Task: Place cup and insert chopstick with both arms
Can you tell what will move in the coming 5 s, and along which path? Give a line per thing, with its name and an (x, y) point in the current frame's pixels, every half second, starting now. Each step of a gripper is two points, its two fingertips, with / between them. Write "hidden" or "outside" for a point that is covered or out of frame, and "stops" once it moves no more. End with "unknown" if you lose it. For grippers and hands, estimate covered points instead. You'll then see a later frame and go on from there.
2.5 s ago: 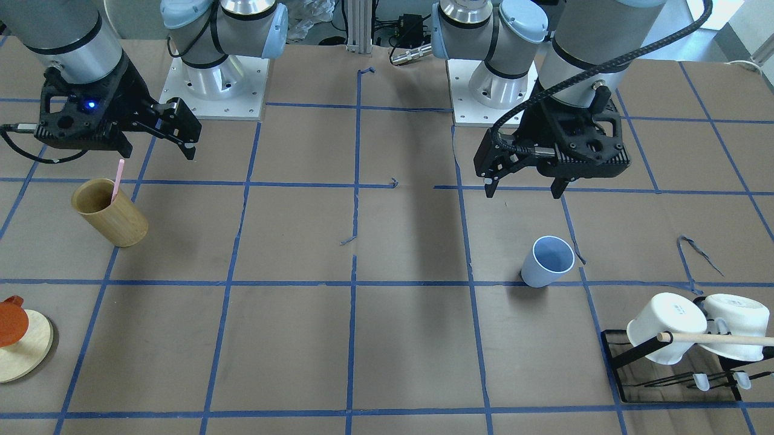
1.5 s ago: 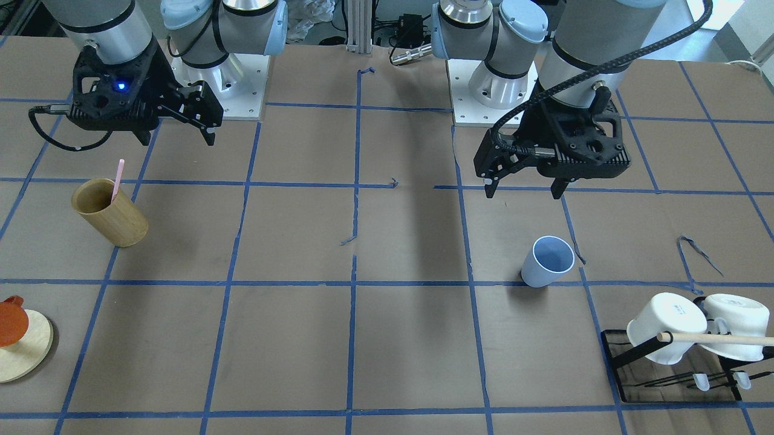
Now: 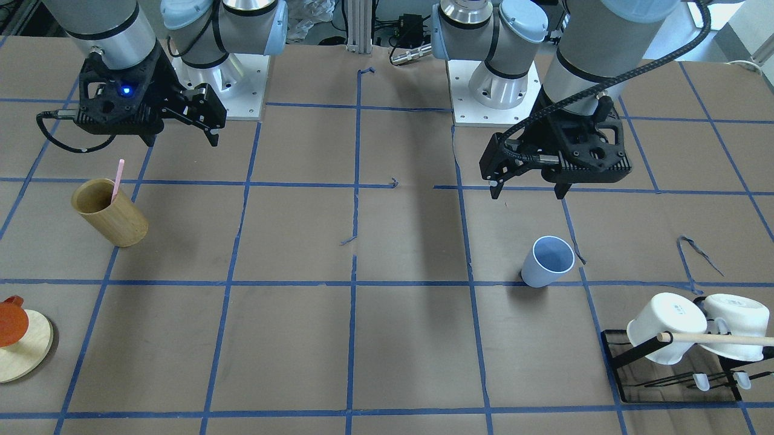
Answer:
robot's left gripper: (555, 194)/(496, 194) (557, 192)/(498, 193) (558, 193)/(499, 193) (558, 193)/(499, 193) (558, 194)/(499, 194) (599, 211)/(544, 212) (622, 249)/(575, 248) (611, 259)/(568, 258) (597, 254)/(555, 253) (584, 255)/(556, 254) (563, 257)/(562, 256)
robot's right gripper: (213, 143)/(155, 143) (214, 143)/(156, 143) (214, 143)/(157, 143) (214, 142)/(157, 143) (215, 143)/(157, 143) (179, 161)/(124, 151) (106, 169)/(63, 149) (107, 184)/(73, 161) (129, 186)/(99, 163) (130, 180)/(111, 164) (126, 177)/(113, 166)

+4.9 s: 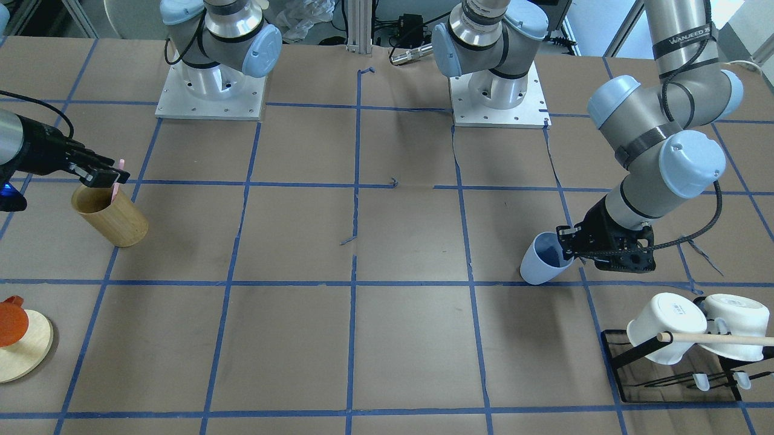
light blue cup: (545, 259) (472, 254) (398, 249) (362, 253) (346, 260) (335, 265) stops
pink chopstick: (114, 199) (114, 204) (114, 208) (110, 205) (105, 199) (99, 193) (91, 190) (85, 187) (127, 177) (170, 167) (213, 162)
bamboo holder: (110, 213) (113, 227) (116, 241) (117, 244) (116, 242) (111, 240) (102, 240) (92, 239) stops
robot's left gripper: (565, 256)/(563, 256) (518, 252)/(516, 252) (419, 238)/(416, 238) (368, 243)/(366, 243) (354, 247)/(352, 247) (365, 245)/(333, 247) (433, 238)/(379, 238) (507, 238)/(449, 233) (521, 239)/(463, 233) (525, 237)/(466, 232) (528, 232)/(469, 228)
robot's right gripper: (126, 178)/(112, 165) (129, 178)/(119, 169) (128, 177)/(121, 171) (115, 166)/(112, 164) (107, 160)/(104, 157) (106, 150)/(104, 148) (101, 143)/(99, 140) (89, 145)/(87, 142) (76, 145)/(74, 142) (111, 125)/(110, 122) (226, 117)/(224, 113)

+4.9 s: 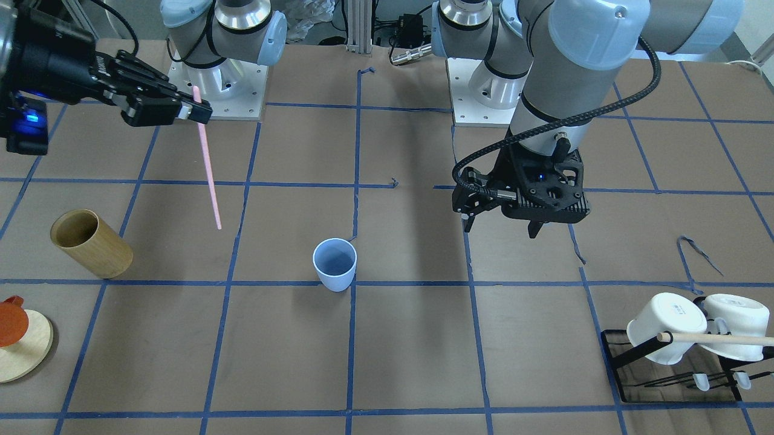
pink chopstick: (208, 158) (253, 186) (299, 213) (327, 230) (327, 230) (327, 224) (335, 230) (345, 239) (353, 244) stops
robot's right gripper: (213, 116)/(212, 112) (294, 164)/(293, 160) (324, 202)/(322, 199) (336, 197)/(335, 193) (336, 199)/(334, 194) (335, 193)/(333, 189) (336, 192)/(335, 187) (337, 199)/(333, 188) (311, 207)/(293, 165) (219, 201)/(185, 168) (159, 167)/(103, 143)

